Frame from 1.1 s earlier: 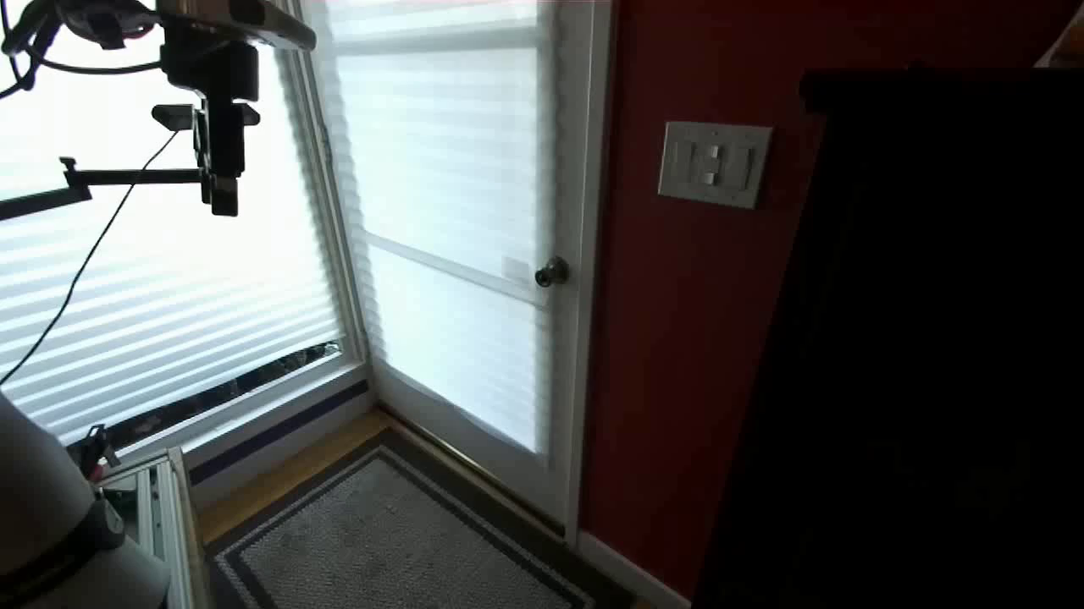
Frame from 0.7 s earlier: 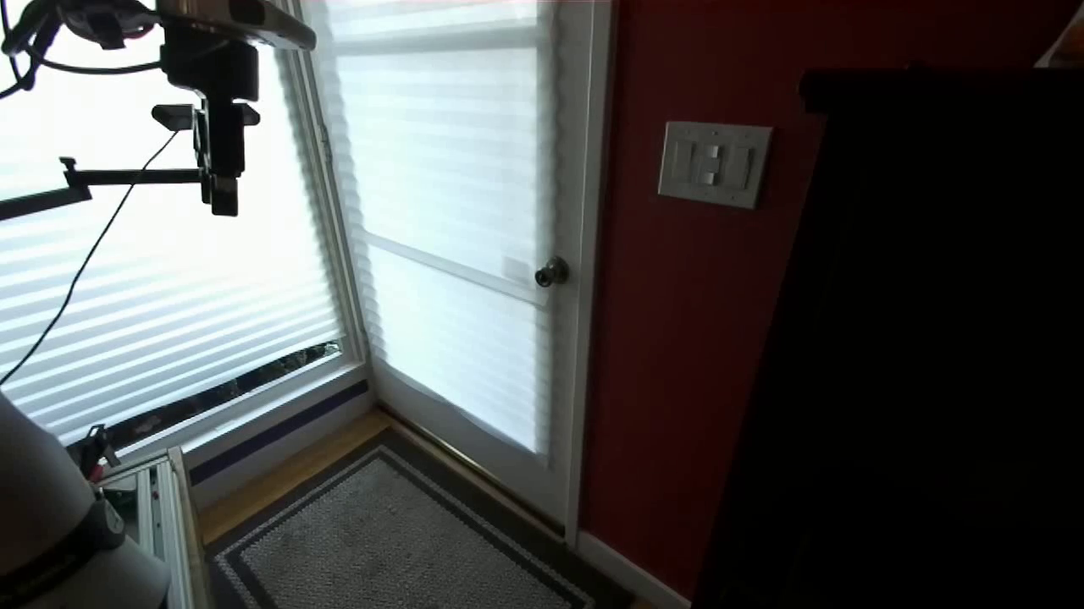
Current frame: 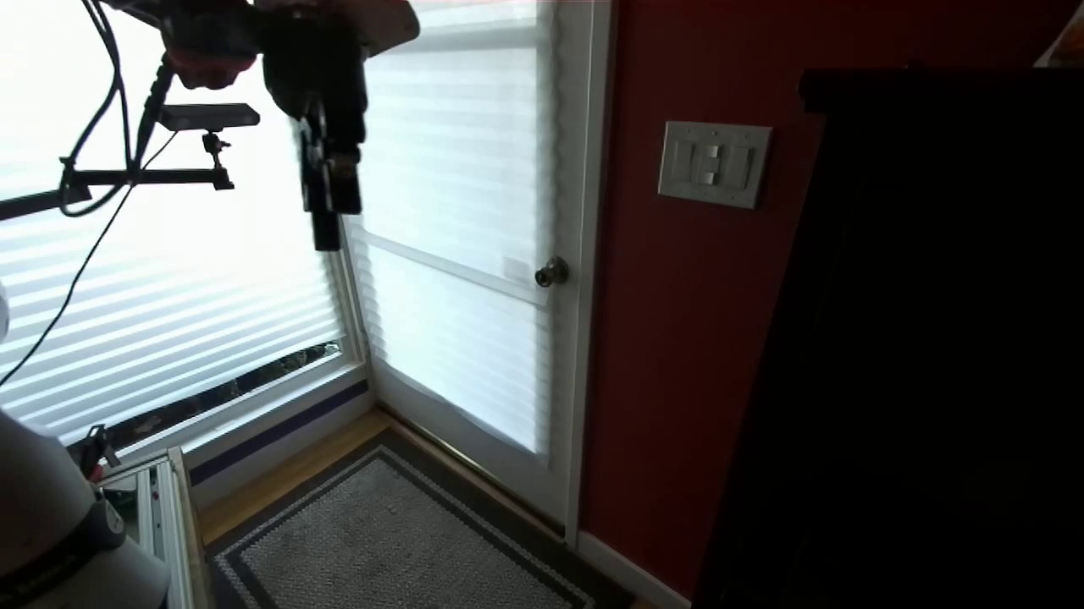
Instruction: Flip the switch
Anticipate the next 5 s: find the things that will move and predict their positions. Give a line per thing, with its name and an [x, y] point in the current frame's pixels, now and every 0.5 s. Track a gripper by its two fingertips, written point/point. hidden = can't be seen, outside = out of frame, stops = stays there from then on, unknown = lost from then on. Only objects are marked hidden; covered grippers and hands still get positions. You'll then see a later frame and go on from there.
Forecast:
gripper: [342, 213]/[327, 247] [567, 171]/[522, 225] [659, 152]/[612, 192] [669, 154]/[623, 189] [695, 142]/[646, 176] [744, 144]/[690, 173] [735, 150]/[710, 161] [722, 153]/[721, 153] [734, 157]/[733, 157] stops

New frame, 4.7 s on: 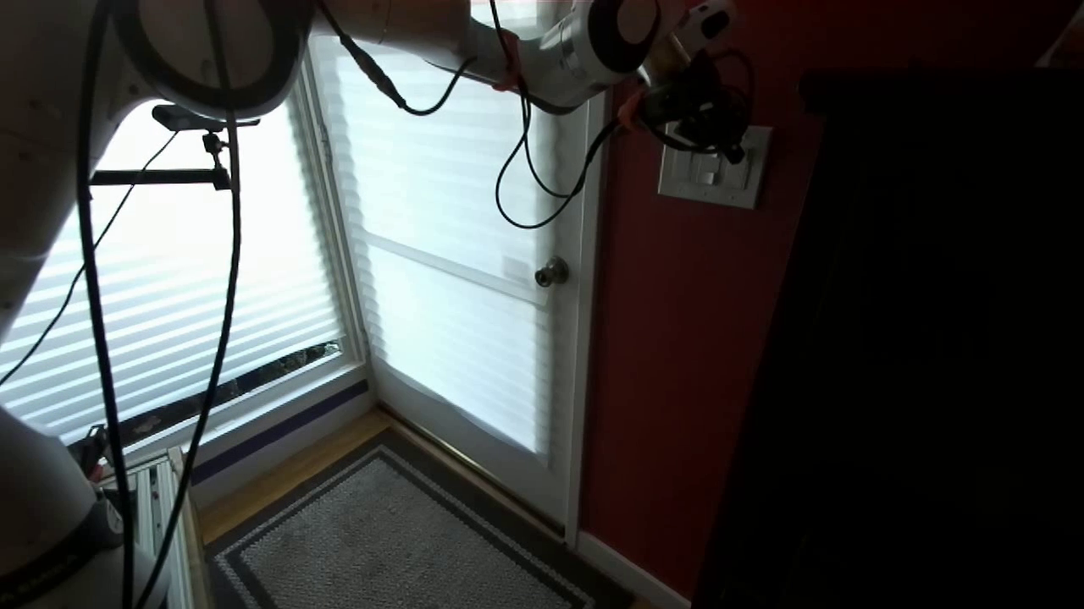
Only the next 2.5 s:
gripper: [739, 158]/[739, 158] [740, 159]/[740, 159] [713, 153]/[707, 153] [684, 111]/[653, 112] [630, 113]/[589, 114] [579, 160]/[537, 158]

